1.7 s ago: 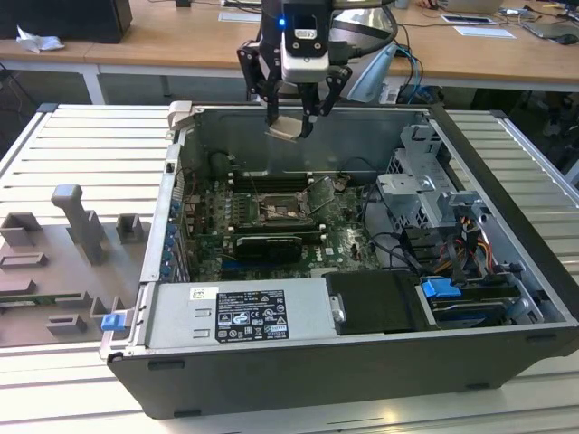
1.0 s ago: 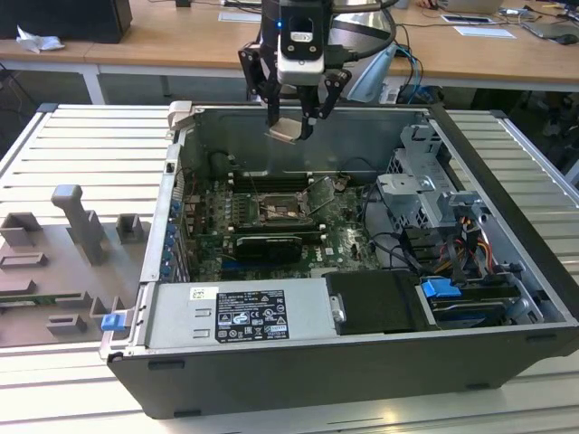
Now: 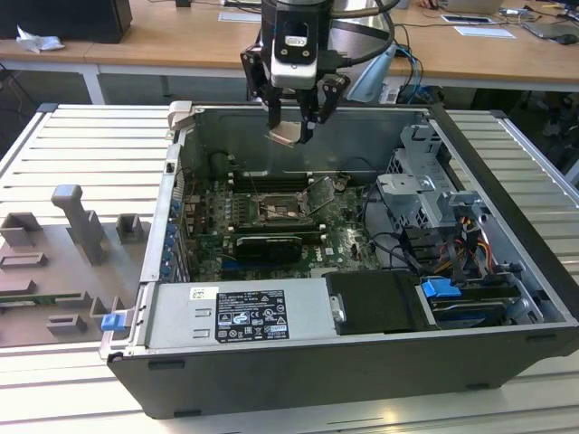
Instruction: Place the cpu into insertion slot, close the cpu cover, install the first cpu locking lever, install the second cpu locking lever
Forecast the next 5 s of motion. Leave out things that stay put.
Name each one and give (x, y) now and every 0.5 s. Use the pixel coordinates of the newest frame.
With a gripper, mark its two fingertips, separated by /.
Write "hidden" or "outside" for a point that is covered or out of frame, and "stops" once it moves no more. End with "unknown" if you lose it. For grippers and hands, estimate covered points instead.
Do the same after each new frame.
silver CPU chip: (286, 133) (286, 136) (285, 140) (284, 144) (283, 147) (281, 151) (281, 153) (281, 155) (281, 157) stops
gripper: (303, 143)/(276, 131) (302, 146)/(277, 133) (300, 150)/(276, 137) (298, 155)/(275, 141) (296, 159)/(274, 144) (295, 162)/(274, 146) (294, 165)/(276, 148) (294, 167)/(277, 150) (293, 169)/(277, 152) (293, 171)/(277, 153) (292, 174)/(278, 156)

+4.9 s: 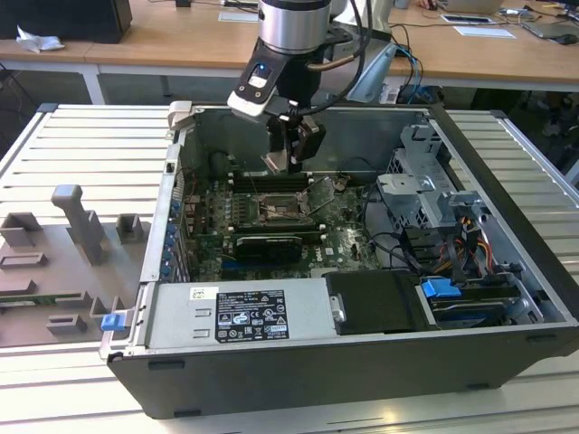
silver CPU chip: (280, 160) (281, 165) (281, 168) (281, 170) (281, 173) (282, 175) (282, 178) (282, 180) (282, 183) (282, 186) (282, 190)
gripper: (292, 173)/(277, 155) (291, 178)/(280, 159) (290, 183)/(282, 163) (289, 185)/(283, 165) (289, 187)/(283, 167) (289, 187)/(283, 168) (289, 189)/(283, 170) (288, 195)/(282, 175) (287, 198)/(284, 178) (287, 201)/(284, 181) (286, 205)/(285, 186)

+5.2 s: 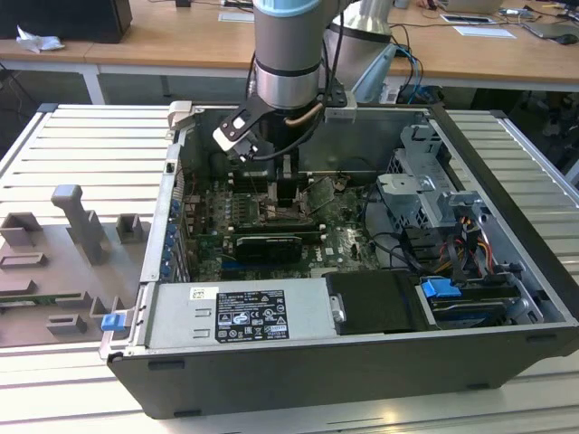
silver CPU chip: (282, 192) (282, 196) (282, 199) (282, 200) (282, 202) stops
gripper: (285, 207)/(285, 187) (285, 210)/(283, 190) (285, 212)/(283, 192) (285, 214)/(282, 194) (284, 216)/(282, 196) stops

